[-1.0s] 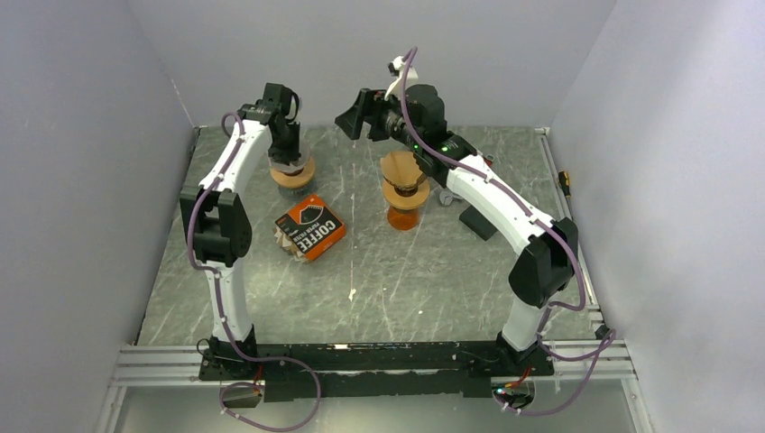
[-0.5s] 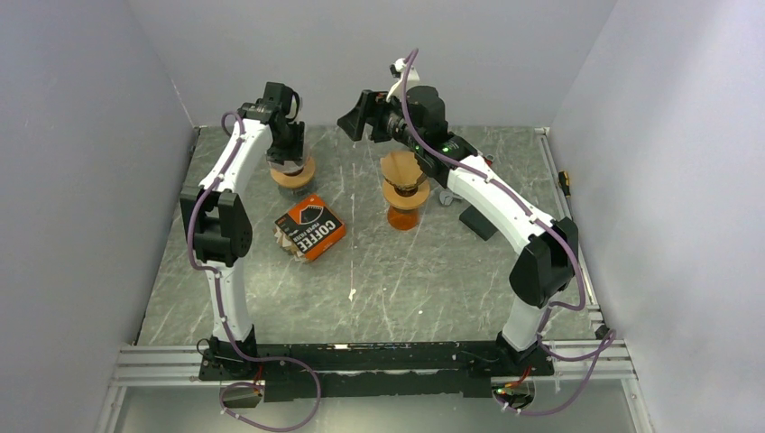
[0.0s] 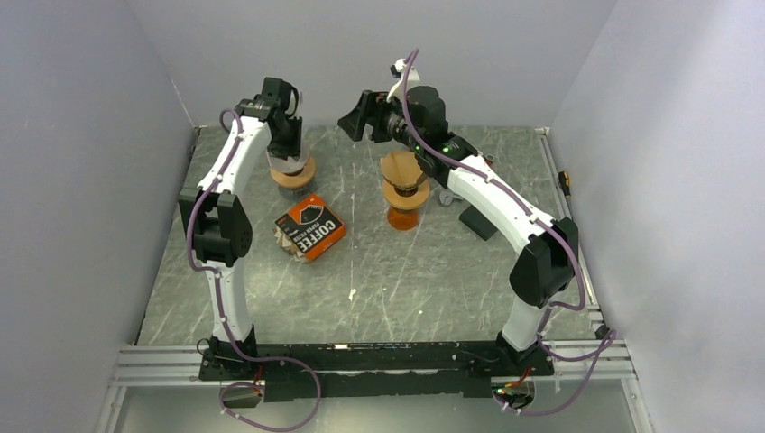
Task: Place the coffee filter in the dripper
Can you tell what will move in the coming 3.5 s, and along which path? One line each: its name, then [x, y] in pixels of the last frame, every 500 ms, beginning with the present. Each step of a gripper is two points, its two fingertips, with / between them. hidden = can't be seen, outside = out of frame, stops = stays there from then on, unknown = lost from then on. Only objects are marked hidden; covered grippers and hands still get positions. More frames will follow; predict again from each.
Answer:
robot's left gripper: [288, 159]/[298, 159] [277, 133]/[301, 132] [251, 138]/[276, 127] [221, 174]/[252, 161] [225, 220]/[256, 207] [220, 229]/[250, 217] [233, 222]/[265, 216] [237, 214]/[268, 211]
robot's right gripper: [340, 121]/[367, 119] [351, 115]/[378, 112] [409, 93]/[441, 94] [466, 159]/[498, 170] [487, 209]/[520, 222] [502, 219]/[533, 235] [498, 215]/[531, 226] [495, 212]/[527, 221]

